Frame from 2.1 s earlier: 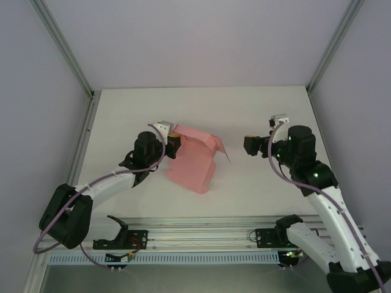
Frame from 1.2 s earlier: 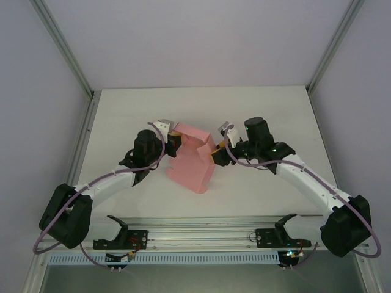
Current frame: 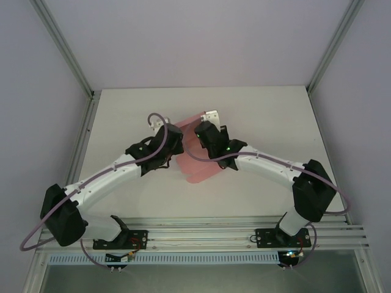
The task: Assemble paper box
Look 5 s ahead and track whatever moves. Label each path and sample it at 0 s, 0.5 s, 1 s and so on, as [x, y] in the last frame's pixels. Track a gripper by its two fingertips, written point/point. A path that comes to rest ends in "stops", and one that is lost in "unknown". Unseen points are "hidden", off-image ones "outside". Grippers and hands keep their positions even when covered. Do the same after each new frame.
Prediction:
pink paper box: [200, 146] [204, 150] [203, 150] [203, 149] [204, 150] [205, 151] [207, 151] [201, 158] [195, 175] [194, 170] [198, 168]
robot's left gripper: [173, 138]/[173, 138] [177, 144]/[177, 144] [174, 145]/[174, 145] [176, 145]/[176, 145] [175, 145]/[176, 145] [178, 144]/[178, 144] [183, 142]/[183, 142] [175, 144]/[175, 144] [191, 156]/[191, 156] [198, 157]/[198, 158] [207, 149]/[207, 158]
robot's right gripper: [214, 126]/[214, 126] [216, 127]/[216, 127] [211, 131]/[216, 130] [212, 129]/[218, 127] [211, 128]/[216, 126] [215, 128]/[216, 127] [221, 127]/[222, 126] [212, 129]/[234, 123] [234, 141]/[256, 137] [243, 143]/[267, 141] [248, 145]/[272, 145]

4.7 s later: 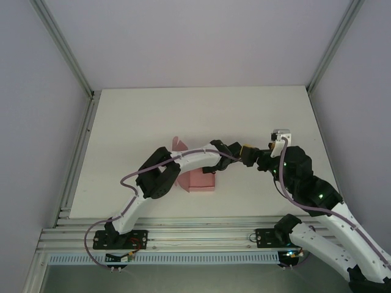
pink paper box: [194, 168] [201, 167] [201, 167] [201, 167] [200, 165] [199, 154] [204, 142] [208, 143] stops
robot's left gripper: [202, 156]/[202, 156] [210, 144]/[211, 157] [177, 102]/[197, 115] [126, 151]/[149, 147] [121, 154]/[144, 148] [121, 154]/[144, 148] [126, 150]/[148, 144] [147, 144]/[167, 144] [172, 126]/[186, 131] [185, 130]/[192, 135] [192, 136]/[192, 136]
robot's right gripper: [246, 144]/[269, 143] [249, 146]/[273, 145] [255, 140]/[278, 144] [212, 154]/[225, 141] [206, 157]/[210, 149] [212, 152]/[213, 151] [222, 156]/[223, 156] [221, 156]/[230, 157] [229, 133]/[242, 130] [224, 129]/[232, 125] [226, 129]/[227, 129]

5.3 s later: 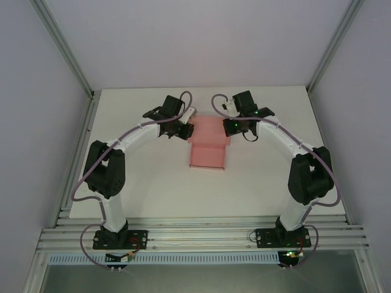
pink paper box: [209, 141] [206, 139] [203, 146] [198, 154] [197, 159] [195, 163] [192, 163] [189, 165] [192, 167] stops
robot's left gripper: [192, 130]/[192, 130] [191, 126]/[191, 126] [188, 133]/[188, 133] [184, 142]/[184, 142] [185, 151]/[185, 152] [177, 163]/[187, 166] [152, 165]/[174, 166] [158, 158]/[178, 155] [165, 164]/[181, 163] [170, 165]/[183, 163] [166, 167]/[182, 165]
robot's right gripper: [226, 126]/[226, 126] [223, 124]/[223, 124] [219, 131]/[219, 131] [215, 143]/[215, 143] [218, 153]/[218, 153] [212, 163]/[212, 163] [209, 166]/[211, 165] [202, 174]/[214, 170] [202, 188]/[221, 176] [203, 164]/[220, 164] [204, 165]/[217, 167]

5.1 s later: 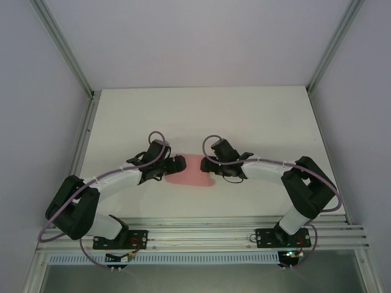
pink paper box: [191, 170] [192, 168] [192, 167] [191, 167] [194, 165] [199, 160] [202, 157] [203, 156] [201, 166] stops
robot's left gripper: [167, 164]/[182, 162] [176, 161]/[181, 159] [174, 163]/[176, 161] [174, 163]/[177, 161] [167, 138]/[182, 141] [182, 152]/[191, 174] [188, 152]/[193, 172] [191, 155]/[193, 163] [188, 164]/[189, 172] [192, 162]/[192, 169] [192, 162]/[192, 170]
robot's right gripper: [204, 164]/[218, 166] [206, 163]/[221, 167] [198, 164]/[212, 169] [196, 155]/[202, 159] [202, 155]/[206, 160] [208, 151]/[211, 159] [209, 150]/[212, 159] [210, 147]/[214, 160] [240, 134]/[255, 139] [218, 153]/[224, 146] [222, 154]/[224, 151]

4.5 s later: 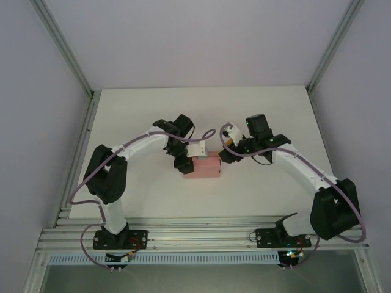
robot's left gripper: [192, 162]/[192, 169] [192, 162]/[192, 170] [192, 162]/[192, 170] [193, 161]/[194, 169] [193, 162]/[195, 169] [194, 162]/[196, 169] [194, 160]/[195, 169] [192, 152]/[198, 167] [172, 139]/[187, 155] [172, 154]/[181, 161] [180, 160]/[180, 160]
robot's right gripper: [219, 153]/[224, 146] [222, 155]/[224, 152] [221, 155]/[221, 155] [220, 153]/[220, 153] [220, 154]/[220, 154] [221, 155]/[221, 155] [222, 158]/[222, 158] [218, 157]/[218, 157] [219, 161]/[219, 161] stops

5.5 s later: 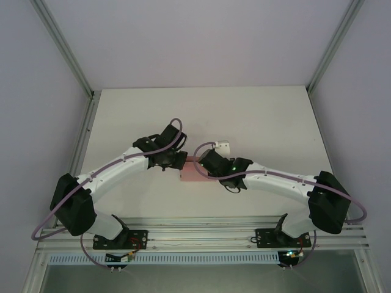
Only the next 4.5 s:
robot's left gripper: [181, 159]/[181, 159] [182, 158]/[182, 158] [182, 161]/[182, 161] [181, 162]/[182, 162] [168, 169]/[182, 171] [163, 164]/[184, 160] [173, 163]/[186, 156] [174, 164]/[185, 159] stops
robot's right gripper: [218, 162]/[218, 162] [218, 162]/[218, 162] [218, 164]/[218, 164] [218, 165]/[218, 165] [217, 166]/[217, 166] [217, 166]/[217, 166] [216, 165]/[216, 165] [215, 166]/[217, 166] [209, 170]/[223, 168] [215, 157]/[227, 158]

